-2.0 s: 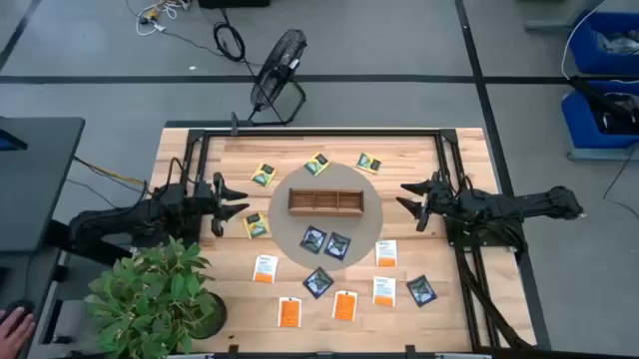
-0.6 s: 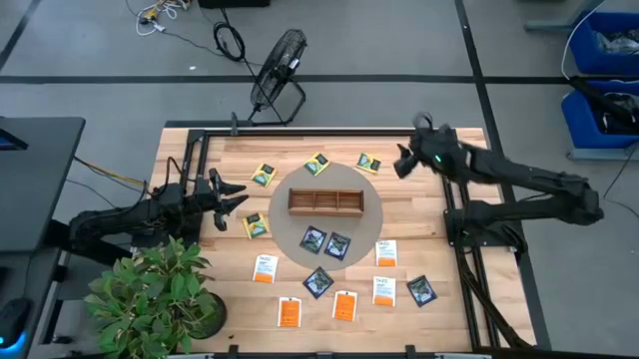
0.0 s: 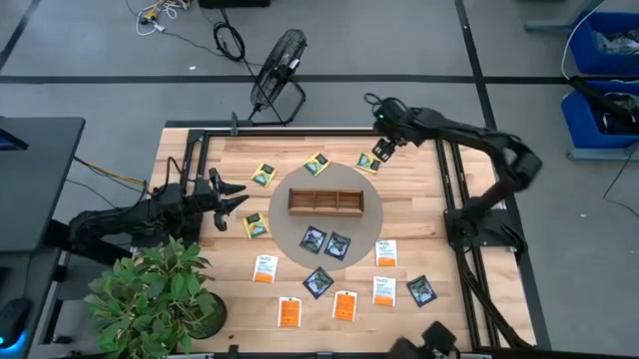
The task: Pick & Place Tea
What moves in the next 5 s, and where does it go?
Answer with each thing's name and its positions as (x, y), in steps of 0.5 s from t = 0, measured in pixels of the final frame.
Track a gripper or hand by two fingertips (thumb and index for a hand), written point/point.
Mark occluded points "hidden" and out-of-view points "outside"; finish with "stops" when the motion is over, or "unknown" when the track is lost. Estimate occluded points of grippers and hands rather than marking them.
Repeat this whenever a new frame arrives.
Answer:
robot's right gripper: (385, 145)/(396, 133) (375, 157)/(387, 143) (371, 166)/(382, 152) (369, 167)/(378, 157) (370, 165)/(375, 160) (372, 161)/(372, 161) (376, 160)/(376, 160) (367, 173)/(370, 160) (370, 172)/(374, 156) (370, 173)/(373, 162) (369, 168)/(369, 168)

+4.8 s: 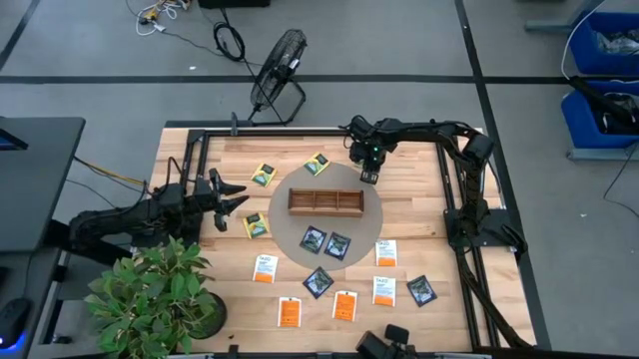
yellow-green tea bag: hidden hidden hidden (345, 152) (330, 162) (330, 172) (328, 179) (326, 181) (326, 180) (326, 178) (324, 169)
robot's left gripper: (248, 189)/(250, 197) (248, 189)/(250, 197) (248, 188)/(250, 197) (243, 186)/(246, 196) (243, 179)/(249, 189) (280, 169)/(283, 184) (309, 168)/(309, 182) (320, 174)/(318, 188) (323, 174)/(321, 185) (321, 179)/(321, 180) (318, 169)/(318, 170)
robot's right gripper: (370, 170)/(371, 167) (369, 163)/(369, 163) (366, 155)/(366, 155) (353, 163)/(353, 163) (341, 171)/(341, 171) (343, 182)/(343, 182) (339, 189)/(339, 189) (338, 190)/(338, 190) (336, 190)/(336, 190) (336, 189)/(336, 188) (336, 166)/(338, 149)

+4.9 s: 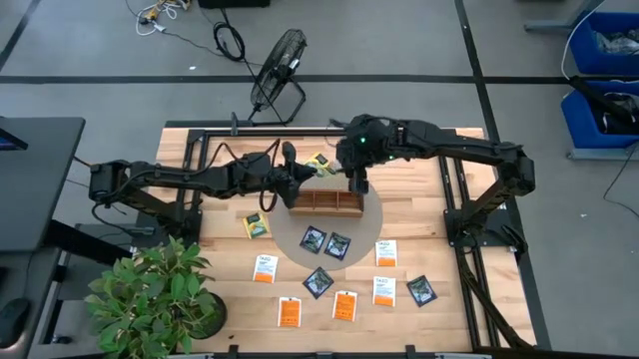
yellow-green tea bag: (326, 170) (320, 165) (315, 161) (310, 157) (309, 156) (308, 156) (308, 156) (317, 157) (333, 165) hidden hidden
robot's left gripper: (318, 171)/(318, 172) (313, 161)/(313, 161) (304, 165)/(304, 165) (303, 164)/(304, 164) (302, 162)/(302, 162) (302, 162)/(302, 162) (302, 160)/(302, 160) (300, 160)/(301, 162) (291, 152)/(293, 155) (289, 156)/(292, 159) (290, 159)/(292, 162)
robot's right gripper: (337, 172)/(337, 158) (343, 151)/(347, 133) (335, 146)/(335, 132) (320, 156)/(319, 145) (318, 162)/(317, 151) (315, 161)/(313, 153) (315, 158)/(315, 157) (321, 158)/(321, 158) (345, 161)/(345, 161) (354, 175)/(354, 175) (352, 185)/(352, 185)

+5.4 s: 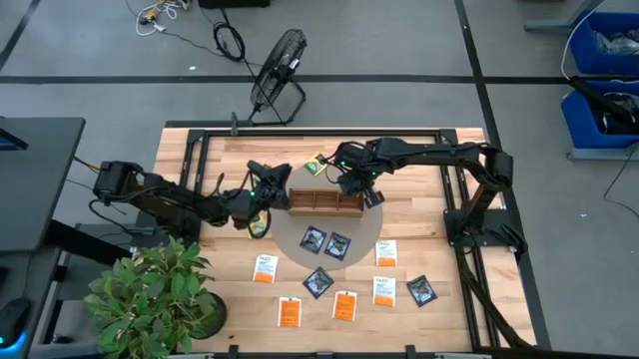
robot's left gripper: (290, 164)/(292, 167) (287, 165)/(289, 168) (286, 165)/(289, 168) (286, 165)/(289, 168) (289, 158)/(291, 161) (291, 149)/(292, 151) (274, 150)/(275, 158) (270, 155)/(273, 165) (270, 161)/(269, 170) (271, 163)/(269, 172) (270, 168)/(267, 177)
robot's right gripper: (355, 186)/(355, 186) (355, 190)/(355, 190) (357, 193)/(354, 185) (356, 190)/(352, 178) (360, 181)/(359, 168) (364, 172)/(365, 158) (365, 172)/(364, 158) (362, 175)/(361, 162) (362, 177)/(361, 164) (363, 180)/(362, 167) (363, 182)/(362, 170)

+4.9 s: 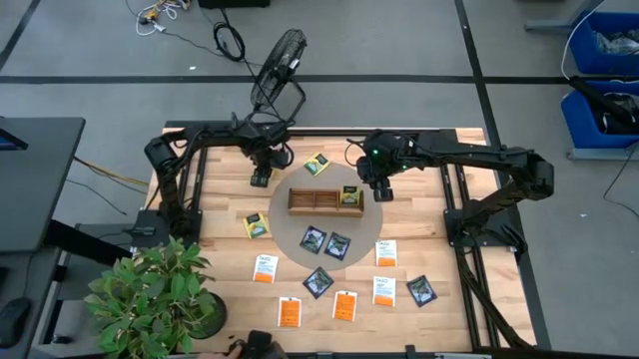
hand on the left: (268, 355)/(240, 347) (266, 356)/(241, 349) (267, 355)/(239, 350) (263, 354)/(236, 344) (251, 353)/(235, 336) (248, 354)/(239, 334) (248, 354)/(239, 335) (248, 355)/(237, 337) (247, 356)/(235, 339) (245, 355)/(233, 338) (238, 352)/(223, 335)
robot's left gripper: (270, 168)/(268, 176) (271, 171)/(270, 174) (273, 168)/(273, 169) (273, 159)/(273, 169) (270, 152)/(270, 165) (273, 157)/(271, 170) (273, 161)/(271, 171) (271, 163)/(270, 172) (270, 172)/(269, 173) (271, 163)/(271, 163) (270, 151)/(270, 160)

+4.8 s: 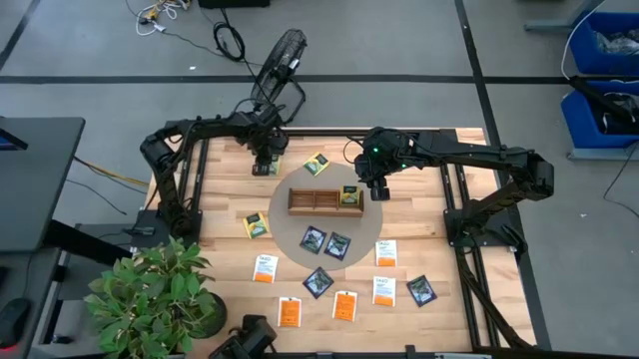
yellow-green tea bag: (271, 166) (270, 164) (271, 164) (273, 164) (273, 163) (273, 162) (277, 158) (296, 147) (313, 146) (326, 159) (323, 162)
hand on the left: (243, 353)/(230, 335) (228, 351)/(209, 336) (233, 352)/(217, 336) (235, 353)/(220, 336) (247, 353)/(229, 338) (258, 353)/(237, 341) (272, 354)/(246, 345) outside outside outside outside
robot's left gripper: (271, 156)/(271, 162) (268, 150)/(268, 160) (268, 152)/(269, 163) (270, 160)/(271, 166) (272, 159)/(272, 159) (273, 157)/(273, 157) (281, 146)/(281, 146) (297, 137)/(297, 137) (310, 144)/(310, 144) (323, 158)/(323, 158) (327, 163)/(327, 163)
robot's right gripper: (359, 182)/(358, 169) (359, 182)/(358, 169) (358, 183)/(357, 170) (358, 183)/(356, 170) (358, 183)/(356, 170) (358, 183)/(357, 170) (361, 184)/(359, 171) (363, 170)/(363, 157) (341, 156)/(342, 142) (336, 164)/(336, 150) (336, 168)/(336, 154)

